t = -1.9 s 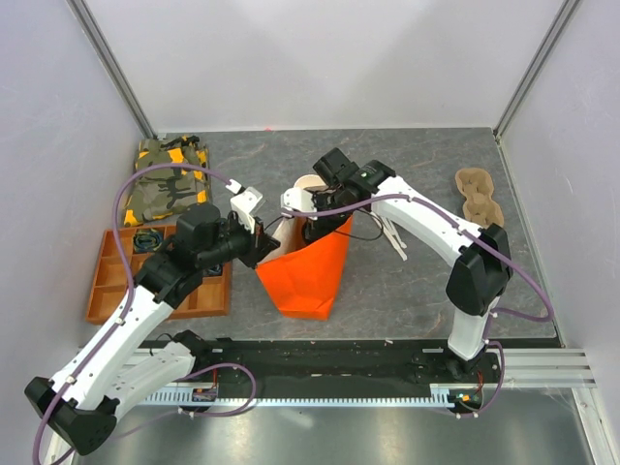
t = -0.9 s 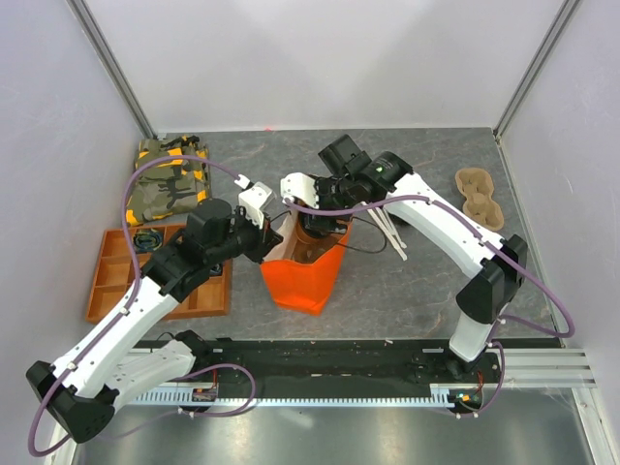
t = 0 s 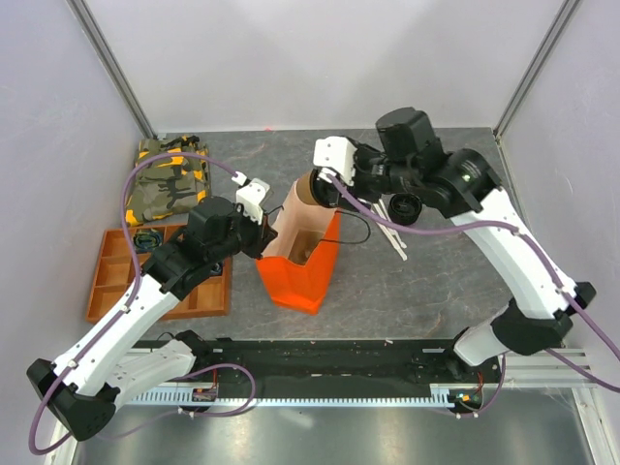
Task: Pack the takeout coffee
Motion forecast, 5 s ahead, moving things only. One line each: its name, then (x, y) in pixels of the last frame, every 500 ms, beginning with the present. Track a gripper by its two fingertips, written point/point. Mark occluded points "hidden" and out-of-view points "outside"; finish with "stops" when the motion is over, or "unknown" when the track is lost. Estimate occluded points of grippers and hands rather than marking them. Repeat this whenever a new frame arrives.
orange paper bag: (299, 251) (290, 242) (278, 237) (272, 236) stops
brown coffee cup with black lid: (316, 189) (364, 210) (384, 246) (371, 259) (363, 263) (362, 263) (361, 262) (360, 262) (359, 262) (360, 260) (363, 252)
brown pulp cup carrier: (303, 252) (294, 246) (282, 243) (276, 242) stops
robot's left gripper: (276, 232)/(276, 232) (269, 228)/(269, 228) (254, 222)/(254, 222) (248, 222)/(248, 222) (249, 223)/(249, 223) (249, 224)/(249, 224) stops
robot's right gripper: (334, 201)/(339, 168) (377, 202)/(393, 170) (391, 255)/(401, 229) (372, 267)/(381, 244) (364, 266)/(371, 244) (359, 264)/(370, 235) (359, 260)/(372, 233) (354, 260)/(370, 234) (356, 261)/(370, 238) (356, 259)/(370, 236) (359, 252)/(375, 230)

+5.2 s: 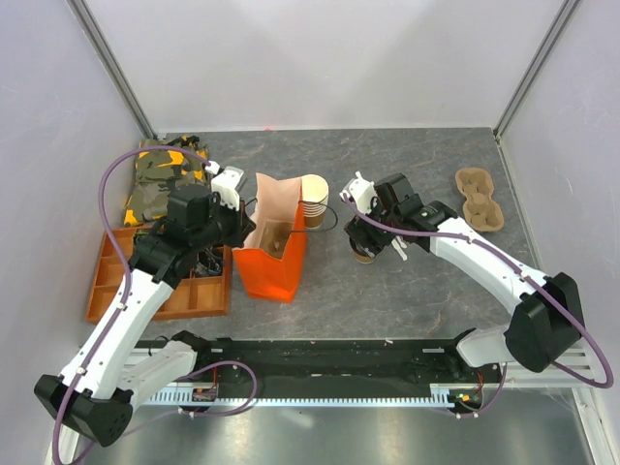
orange paper bag: (272, 238) (274, 239) (275, 239) (275, 239) (276, 239) (276, 239) (276, 239) (276, 239) (277, 240) (285, 244) (298, 253)
brown coffee cup with black lid: (364, 249) (368, 254) (365, 251) (364, 251) (364, 253) (364, 254) (364, 254) (363, 254) (363, 253) (368, 232) (372, 186)
brown pulp cup carrier: (275, 242) (276, 242) (278, 242) (278, 242) (279, 242) (279, 242) (279, 242) (279, 242) (280, 242) (287, 247) (299, 258)
robot's left gripper: (255, 225)/(255, 225) (256, 225)/(256, 225) (259, 226)/(259, 226) (259, 226)/(259, 226) (259, 226)/(259, 226) (260, 225)/(260, 225) (260, 225)/(260, 225) (260, 225)/(260, 225) (261, 225)/(261, 225) (266, 229)/(266, 229) (275, 236)/(275, 236)
robot's right gripper: (359, 248)/(377, 225) (361, 252)/(379, 232) (357, 246)/(376, 226) (357, 249)/(375, 229) (356, 251)/(376, 229) (357, 252)/(376, 231) (357, 252)/(375, 232) (356, 252)/(374, 232) (358, 252)/(375, 234) (360, 231)/(378, 211) (375, 186)/(399, 163)

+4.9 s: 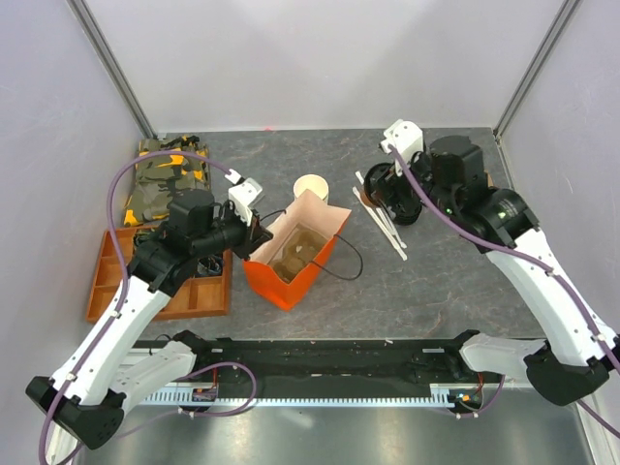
orange paper bag: (295, 251) (307, 259) (306, 255) (313, 266) (317, 277) (317, 282) (317, 283) (315, 283) (313, 279) (315, 269) (313, 268)
brown coffee cup with black lid: (378, 188) (350, 180) (328, 205) (322, 225) (322, 243) (326, 262) (326, 264) (324, 264) (323, 255) (316, 256) (316, 251)
brown pulp cup carrier: (296, 256) (307, 265) (311, 261) (314, 269) (317, 276) (317, 278) (317, 278) hidden hidden hidden hidden
robot's left gripper: (273, 234)/(273, 234) (285, 240)/(285, 240) (289, 230)/(289, 230) (293, 240)/(293, 240) (298, 250)/(298, 250) (302, 264)/(302, 264) (303, 268)/(303, 268) (299, 264)/(299, 264) (293, 266)/(293, 266) (296, 265)/(296, 265) (296, 262)/(296, 262)
robot's right gripper: (374, 193)/(398, 171) (353, 188)/(373, 160) (329, 213)/(343, 181) (324, 241)/(338, 213) (323, 250)/(337, 224) (331, 262)/(345, 236) (327, 259)/(340, 234) (326, 261)/(338, 236) (324, 260)/(335, 236) (319, 247)/(332, 224) (321, 245)/(333, 221)

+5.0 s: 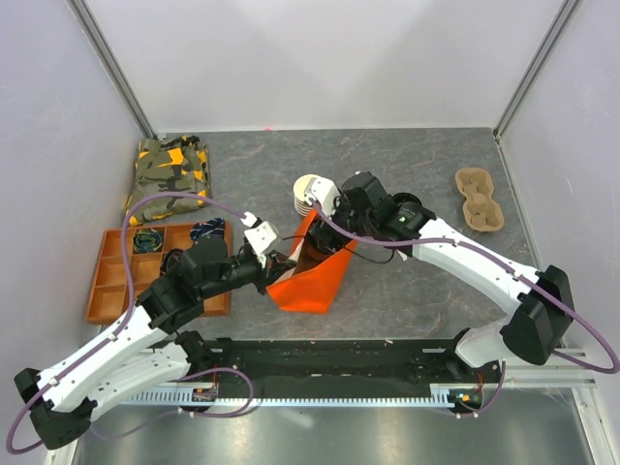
orange paper bag: (313, 268) (315, 271) (318, 261) (323, 260) (323, 261) (323, 262) (327, 269) (335, 279) (342, 288) stops
brown coffee cup with black lid: (316, 251) (321, 251) (328, 258) (332, 256) (334, 257) (334, 257) (335, 260) (337, 265) stops
brown pulp cup carrier: hidden hidden (321, 267) (323, 267) (324, 268) (324, 268) (327, 274) (333, 282) (338, 290) stops
robot's left gripper: (296, 262)/(296, 262) (286, 251)/(299, 266) (267, 219)/(290, 240) (273, 165)/(286, 170) (319, 182)/(329, 188) (330, 198)/(338, 204) (322, 221)/(322, 221) (317, 243)/(317, 243) (311, 245)/(311, 245) (283, 237)/(297, 249) (282, 244)/(290, 259)
robot's right gripper: (321, 244)/(333, 221) (325, 252)/(334, 227) (328, 256)/(335, 230) (334, 263)/(337, 236) (334, 261)/(335, 233) (334, 260)/(334, 233) (333, 260)/(334, 232) (334, 267)/(332, 239) (334, 277)/(331, 250) stops

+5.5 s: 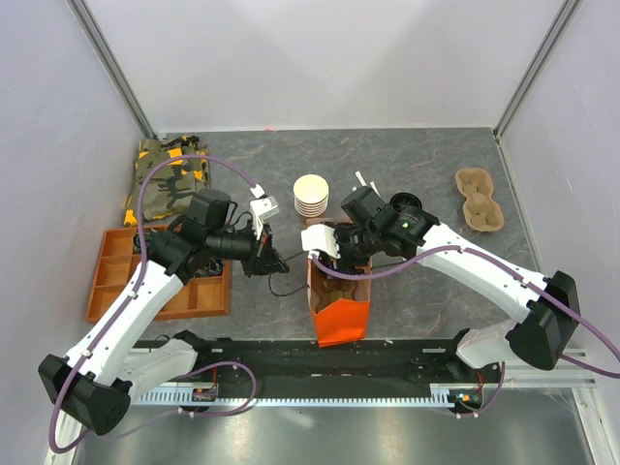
brown coffee cup with black lid: (338, 264) (336, 267) (335, 268) (335, 268) (334, 269) (334, 272) (334, 273) (334, 275) stops
robot's left gripper: (289, 268)/(289, 268) (285, 266)/(285, 266) (286, 262)/(286, 262) (286, 260)/(286, 260) (286, 259)/(286, 259) (285, 259)/(285, 259) (285, 257)/(285, 257) (287, 258)/(287, 258) (288, 258)/(288, 258) (292, 260)/(292, 260) (289, 253)/(293, 262)
robot's right gripper: (337, 275)/(332, 247) (333, 273)/(327, 246) (335, 274)/(329, 248) (336, 275)/(328, 249) (339, 276)/(329, 250) (338, 276)/(328, 250) (338, 274)/(328, 249) (340, 278)/(329, 246) (340, 275)/(330, 242) (338, 269)/(332, 234) (324, 243)/(327, 205)

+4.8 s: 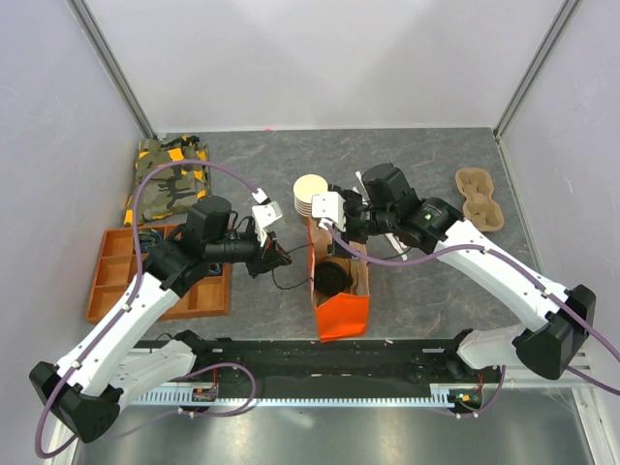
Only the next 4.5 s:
white wrapped straw: (387, 214) (387, 214) (387, 214) (387, 214) (387, 214) (387, 214) (387, 208) (393, 188) (382, 137) (344, 220)
robot's left gripper: (291, 258)/(291, 260) (289, 239)/(297, 256) (289, 192)/(305, 213) (252, 137)/(275, 148) (247, 148)/(270, 158) (246, 150)/(270, 160) (244, 152)/(268, 161) (246, 152)/(270, 161) (252, 149)/(275, 158) (252, 157)/(274, 167)
robot's right gripper: (327, 250)/(327, 212) (324, 223)/(334, 183) (371, 155)/(403, 133) (386, 154)/(395, 150) (377, 181)/(384, 178) (375, 194)/(382, 190) (376, 195)/(377, 195) (378, 162)/(378, 162) (406, 78)/(406, 78) (326, 184)/(326, 184)

